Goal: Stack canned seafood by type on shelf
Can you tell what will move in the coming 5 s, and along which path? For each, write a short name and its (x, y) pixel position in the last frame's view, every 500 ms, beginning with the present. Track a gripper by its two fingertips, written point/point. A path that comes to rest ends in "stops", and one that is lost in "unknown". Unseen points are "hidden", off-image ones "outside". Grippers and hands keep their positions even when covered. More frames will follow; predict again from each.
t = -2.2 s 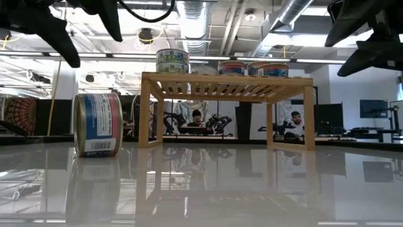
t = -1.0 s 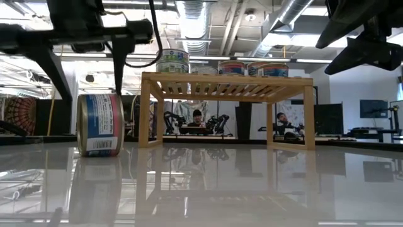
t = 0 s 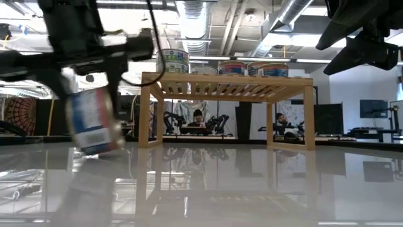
blue and pink seafood can: (94, 121) (201, 47) (242, 10) (242, 4) stops
robot's left gripper: (78, 129)/(107, 123) (188, 71)/(205, 52) (245, 16)/outside (243, 10)/outside (240, 10)/outside (240, 8)/outside (241, 3)/outside (242, 6)/outside (242, 6)/outside (242, 7)/outside (242, 11)/outside
robot's right gripper: (319, 49)/(326, 73) (351, 53)/(360, 76) (340, 26)/(353, 57) outside/(295, 14) outside/(263, 11) outside/(257, 15) outside/(256, 17) outside/(257, 22) outside/(256, 28) outside/(254, 24) outside/(253, 19)

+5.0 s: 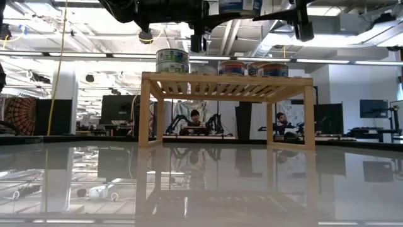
blue and pink seafood can: (241, 4) (241, 7) (242, 6) (263, 2) (276, 18) (287, 39) (276, 55) (270, 55) stops
robot's left gripper: (242, 11)/outside (241, 22)/(243, 1) (239, 31)/(242, 1) (227, 7)/outside (185, 2)/outside (161, 27)/(162, 12) (147, 25)/(146, 10) (137, 37)/(135, 23) (134, 41)/(132, 27) stops
robot's right gripper: outside/(253, 19) outside/(254, 21) outside/(256, 20) outside/(270, 7) (295, 0)/(300, 20) (298, 33)/(306, 48) (282, 48)/(290, 61) (274, 49)/(282, 62) (274, 49)/(282, 62) (272, 48)/(282, 63) (276, 52)/(288, 67)

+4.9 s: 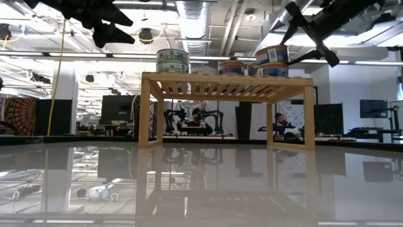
robot's left gripper: (134, 41)/(133, 26) (134, 41)/(133, 25) (134, 41)/(133, 25) (134, 41)/(133, 25) (134, 40)/(132, 24) (134, 40)/(132, 24) (134, 40)/(132, 24) (134, 40)/(133, 23) (130, 45)/(126, 30) (127, 44)/(113, 28) (111, 53)/(94, 38)
robot's right gripper: (275, 50)/(286, 65) (275, 51)/(287, 66) (274, 50)/(285, 65) (274, 50)/(285, 65) (274, 49)/(285, 65) (274, 49)/(285, 64) (276, 43)/(287, 58) (283, 43)/(295, 58) (315, 31)/(323, 49) (334, 56)/(330, 73) (325, 64)/(314, 81)

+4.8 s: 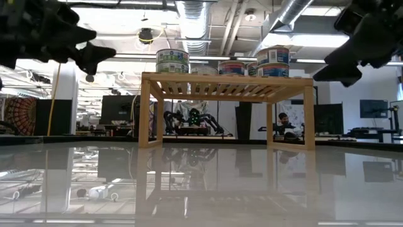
robot's left gripper: (116, 54)/(99, 39) (104, 47)/(84, 31) (98, 46)/(74, 30) (98, 57)/(74, 41) stops
robot's right gripper: (328, 61)/(317, 78) (326, 67)/(314, 83) (326, 61)/(313, 77) (330, 61)/(315, 73) (329, 48)/(312, 60) (349, 42)/(325, 57) (349, 70)/(329, 82) (354, 81)/(334, 92) stops

